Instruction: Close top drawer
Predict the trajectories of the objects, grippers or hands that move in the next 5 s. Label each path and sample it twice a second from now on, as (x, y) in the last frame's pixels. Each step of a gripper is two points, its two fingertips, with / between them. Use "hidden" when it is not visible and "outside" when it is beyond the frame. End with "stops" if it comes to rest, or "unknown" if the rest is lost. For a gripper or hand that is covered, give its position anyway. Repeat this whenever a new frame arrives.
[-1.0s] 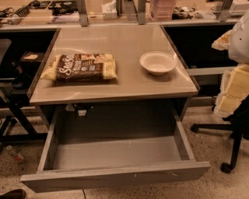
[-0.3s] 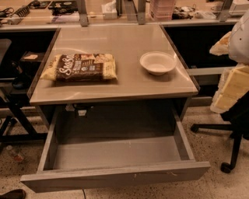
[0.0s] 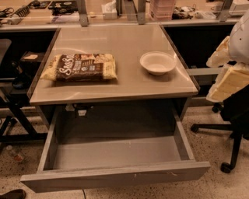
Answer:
robot gripper with yellow fingers: (208, 64)/(210, 99) (207, 76)/(208, 86) (207, 79)/(208, 83) (216, 102)/(218, 106) (218, 140)/(220, 145) (213, 148)/(215, 153) (202, 172)/(204, 177) (192, 185)/(195, 188) (183, 197)/(186, 197) (173, 197)/(176, 197) (164, 195)/(166, 197)

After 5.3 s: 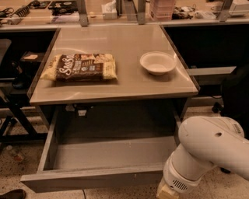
gray wooden drawer: (116, 143) (116, 142) (115, 139) (115, 132) (115, 127) (115, 122) (114, 112) (114, 110) (114, 110) (114, 108) (114, 107)
robot gripper with yellow fingers: (158, 193)/(160, 197) (153, 186)/(156, 190) (150, 178)/(152, 181) (148, 171)/(150, 174) (141, 160)/(143, 163) (134, 153)/(137, 156) (130, 144)/(132, 147) (131, 143)/(133, 146) (131, 138)/(133, 140) (132, 134)/(134, 137) (132, 133)/(135, 136)

